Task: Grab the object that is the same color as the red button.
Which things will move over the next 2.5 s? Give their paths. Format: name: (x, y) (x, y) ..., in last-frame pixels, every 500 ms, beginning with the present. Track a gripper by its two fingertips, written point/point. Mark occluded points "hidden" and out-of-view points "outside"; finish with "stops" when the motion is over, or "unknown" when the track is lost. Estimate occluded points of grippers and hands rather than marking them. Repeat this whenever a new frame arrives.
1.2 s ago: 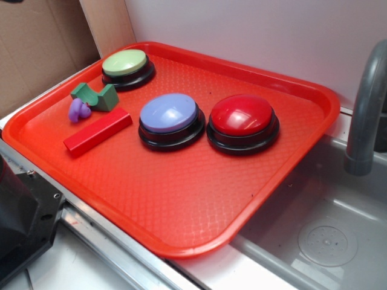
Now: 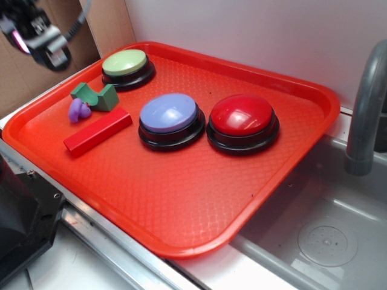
red rectangular block: (98, 132) (98, 132) (99, 133) (98, 117) (96, 90) (95, 64)
robot's right gripper: (39, 55)/(64, 67) (67, 100)/(94, 110) (83, 127)/(110, 140) (91, 138)/(114, 146) (86, 134)/(108, 141) (86, 74)/(111, 76)

